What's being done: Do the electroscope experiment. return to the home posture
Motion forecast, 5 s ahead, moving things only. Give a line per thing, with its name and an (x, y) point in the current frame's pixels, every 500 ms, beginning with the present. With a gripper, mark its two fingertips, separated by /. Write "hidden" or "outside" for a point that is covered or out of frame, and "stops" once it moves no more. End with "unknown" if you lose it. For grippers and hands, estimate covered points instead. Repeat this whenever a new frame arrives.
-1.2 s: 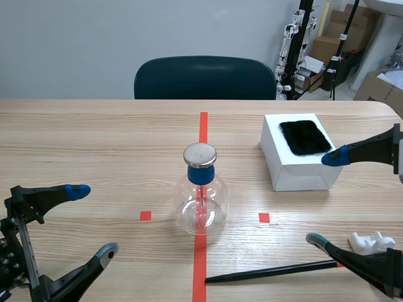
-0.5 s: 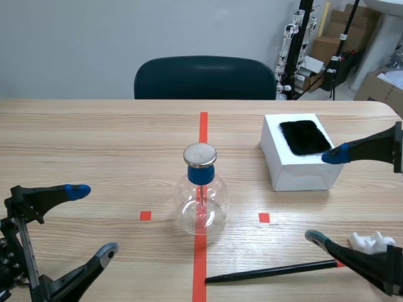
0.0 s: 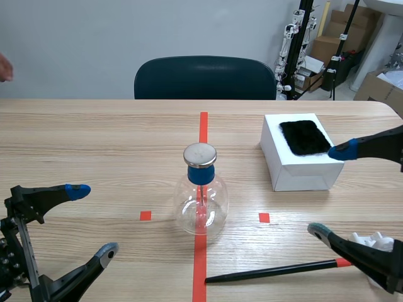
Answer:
robot's left gripper: (89, 195)/(113, 244) (60, 178)/(87, 221) (66, 180)/(98, 239) (77, 187)/(121, 249) (126, 229)/outside (117, 210)/(164, 277) (115, 216)/(161, 277) (54, 206)/(99, 244) (45, 193)/(83, 238) (45, 196)/(82, 243) (45, 196)/(82, 243)
robot's right gripper: (318, 232)/(333, 164) (356, 240)/(392, 174) (331, 236)/(376, 159) (301, 261)/(349, 184) (309, 245)/(365, 173) (311, 244)/(367, 171) (321, 244)/(386, 182) stops

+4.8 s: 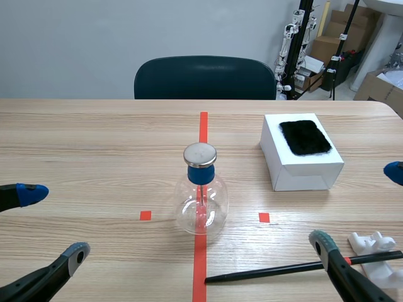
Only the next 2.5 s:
robot's left gripper: (45, 196)/(82, 243) (45, 196)/(82, 243) (45, 196)/(82, 243) (45, 196)/(82, 243) (52, 205)/(92, 250) (57, 220)/(109, 265)

